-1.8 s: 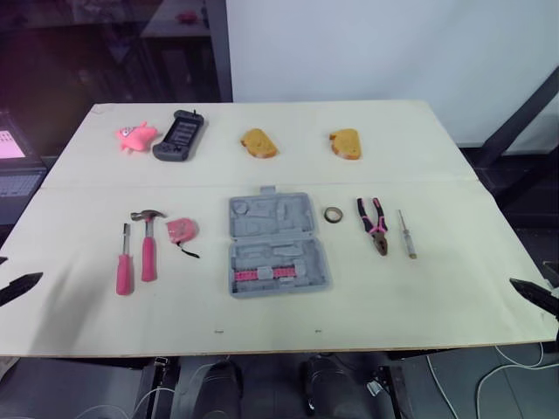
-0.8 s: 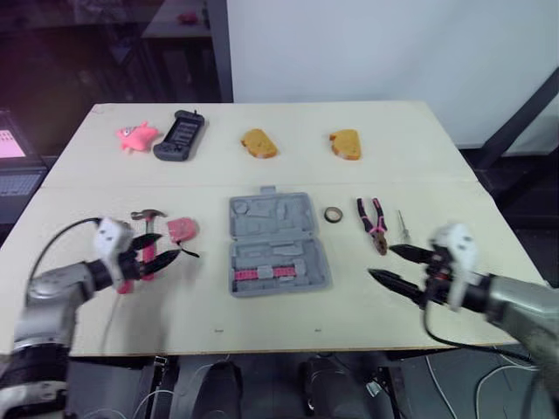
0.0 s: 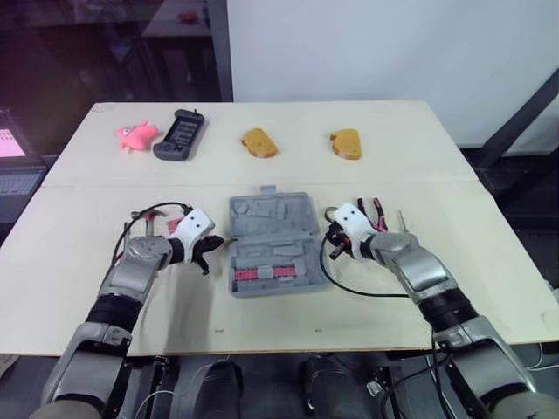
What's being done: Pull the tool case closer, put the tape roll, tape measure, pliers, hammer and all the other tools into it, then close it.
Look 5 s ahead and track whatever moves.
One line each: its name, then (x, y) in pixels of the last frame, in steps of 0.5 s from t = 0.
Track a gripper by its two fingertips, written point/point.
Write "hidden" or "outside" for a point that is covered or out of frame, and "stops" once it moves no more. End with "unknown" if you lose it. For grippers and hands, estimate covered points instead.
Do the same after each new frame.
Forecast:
grey tool case: (276, 244) (272, 250) (260, 280) (258, 302) (260, 306) stops
left gripper: (236, 239)/(220, 238) (234, 245)/(224, 245) (221, 275)/(212, 272) (217, 295)/(209, 293) (217, 299)/(209, 297) (209, 301)/(202, 299) (196, 301)/(189, 298) (141, 297)/(125, 289) (59, 291)/(29, 276) (105, 286)/(80, 264) (188, 294)/(172, 262)
right gripper: (321, 241)/(328, 234) (308, 243)/(313, 239) (302, 274)/(307, 269) (302, 293)/(307, 287) (303, 294)/(308, 288) (314, 292)/(322, 285) (333, 287)/(344, 278) (384, 287)/(401, 271) (455, 289)/(482, 263) (405, 260)/(431, 231) (324, 236)/(342, 206)

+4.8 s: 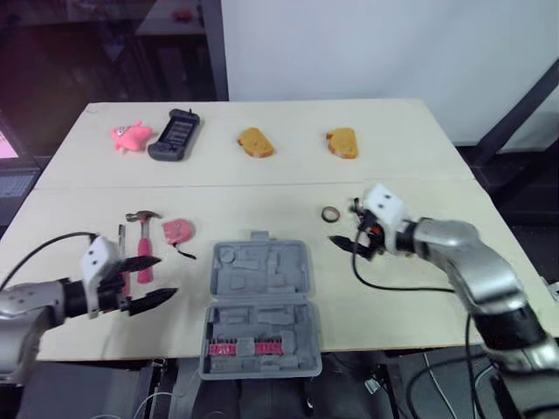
black tape roll: (330, 215) (328, 214) hidden hidden (330, 230) hidden (329, 242) (317, 241) (221, 253) hidden hidden
left gripper: (178, 289)/(162, 259) (203, 301)/(189, 265) (206, 302)/(192, 266) (206, 301)/(192, 266) (206, 300)/(191, 266) (204, 301)/(190, 267) (204, 299)/(190, 266) (203, 301)/(188, 268) (176, 294)/(157, 266) (178, 299)/(160, 271) (177, 302)/(157, 273)
right gripper: (328, 237)/(351, 208) (316, 235)/(328, 204) (315, 233)/(324, 209) (321, 234)/(327, 217) (327, 235)/(329, 224) (326, 245)/(328, 237) (325, 245)/(328, 237) (318, 247)/(321, 239) (221, 258)/(224, 250) (211, 263)/(214, 255) (211, 263)/(213, 255)

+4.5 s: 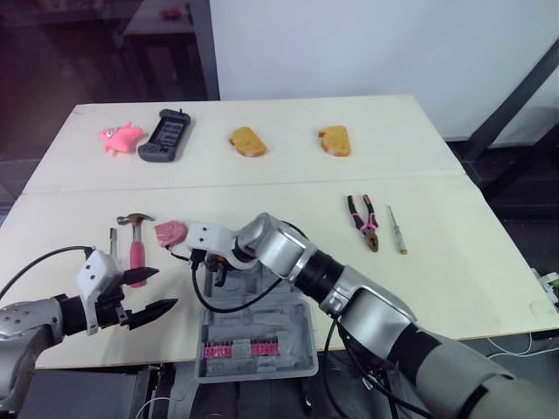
right gripper: (211, 263)/(214, 255) (211, 263)/(213, 255) (210, 263)/(213, 255) (210, 264)/(212, 256) (207, 260)/(209, 252) (208, 262)/(211, 254) (207, 265)/(212, 251) (202, 268)/(209, 242) (202, 268)/(209, 242) (205, 267)/(211, 248) (208, 265)/(212, 254)

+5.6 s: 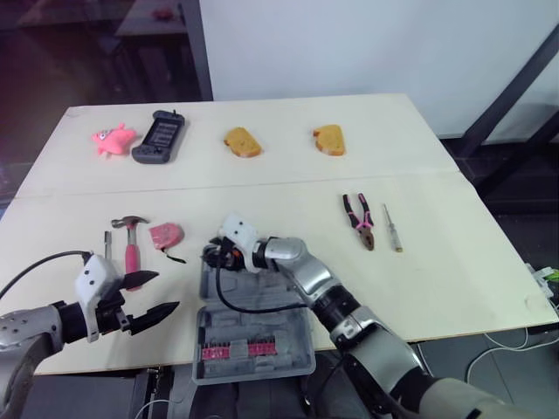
grey tool case: (252, 312) (254, 311) (256, 310) (256, 310) (262, 308) (262, 307) (265, 307) (266, 307) (264, 307) stops
black tape roll: (213, 256) (217, 256) (220, 256) (221, 256) (228, 254) (228, 253) (233, 252) (233, 253) (231, 254) (228, 255) (226, 256)
pink tape measure: (165, 236) (168, 235) (171, 233) (171, 233) (180, 230) (180, 230) (185, 227) (185, 228) (178, 266) (170, 296) (166, 312)
left gripper: (180, 302)/(160, 274) (126, 311)/(101, 288) (73, 320)/(42, 302) (74, 316)/(43, 298) (159, 264)/(123, 261) (190, 244)/(154, 245) (180, 243)/(168, 244) (179, 246)/(174, 247) (174, 289)/(169, 290) (165, 322)/(160, 323) (162, 344)/(151, 341)
right gripper: (201, 258)/(210, 241) (296, 277)/(311, 255) (391, 296)/(412, 269) (404, 294)/(427, 266) (327, 276)/(341, 237) (301, 278)/(312, 236) (298, 277)/(311, 235) (299, 276)/(314, 236) (302, 276)/(319, 238) stops

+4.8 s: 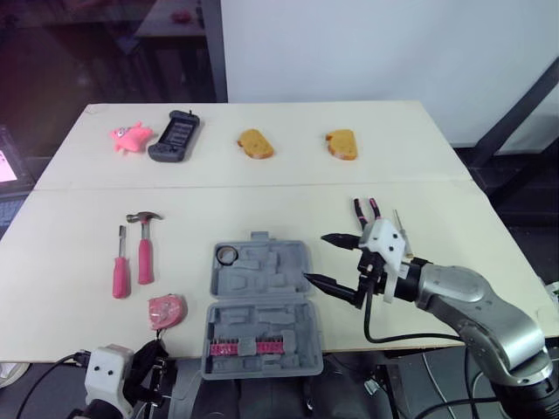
pink tape measure: (166, 312) (165, 313) (167, 312) (164, 314) (167, 312) (168, 311) (198, 295) (228, 279) (254, 270) (263, 265) (274, 263)
left gripper: (160, 340)/(155, 340) (166, 351)/(146, 341) (150, 322)/(134, 286) (160, 331)/(159, 292) (167, 335)/(165, 296) (169, 327)/(164, 296) (198, 313)/(194, 278) (228, 298)/(225, 260) (254, 290)/(252, 251) (263, 285)/(260, 247) (256, 284)/(252, 244)
right gripper: (302, 274)/(321, 237) (302, 274)/(321, 237) (296, 268)/(314, 231) (298, 264)/(318, 230) (300, 262)/(321, 228) (302, 260)/(324, 227) (287, 262)/(303, 243) (273, 264)/(281, 259) (260, 264)/(265, 267) (260, 265)/(265, 265) (279, 259)/(281, 262)

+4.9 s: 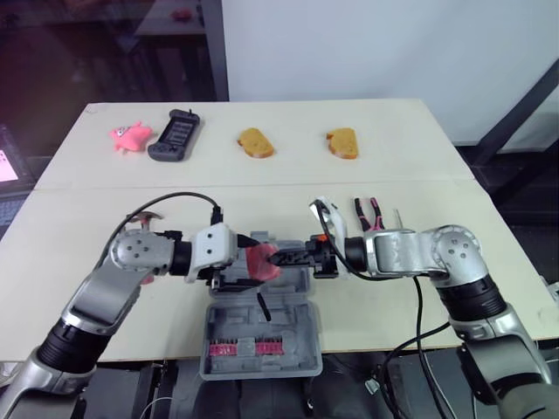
pink tape measure: (263, 262) (318, 266) (344, 297) (347, 296) (352, 299) (353, 299) (354, 299) (351, 294) (328, 262) (298, 248) (295, 256)
left gripper: (265, 282)/(260, 243) (222, 294)/(218, 247) (211, 322)/(213, 270) (211, 320)/(212, 268) (211, 320)/(212, 268) (213, 319)/(213, 267) (215, 317)/(214, 266) (217, 316)/(214, 264) (217, 312)/(213, 261) (215, 305)/(211, 258) (216, 306)/(212, 258)
right gripper: (267, 258)/(270, 261) (324, 261)/(328, 264) (348, 292)/(351, 295) (348, 292)/(353, 296) (348, 276)/(363, 283) (353, 300)/(358, 281) (356, 319)/(353, 281) (351, 312)/(350, 277) (327, 279)/(330, 246) (298, 262)/(302, 235) (295, 267)/(297, 243)

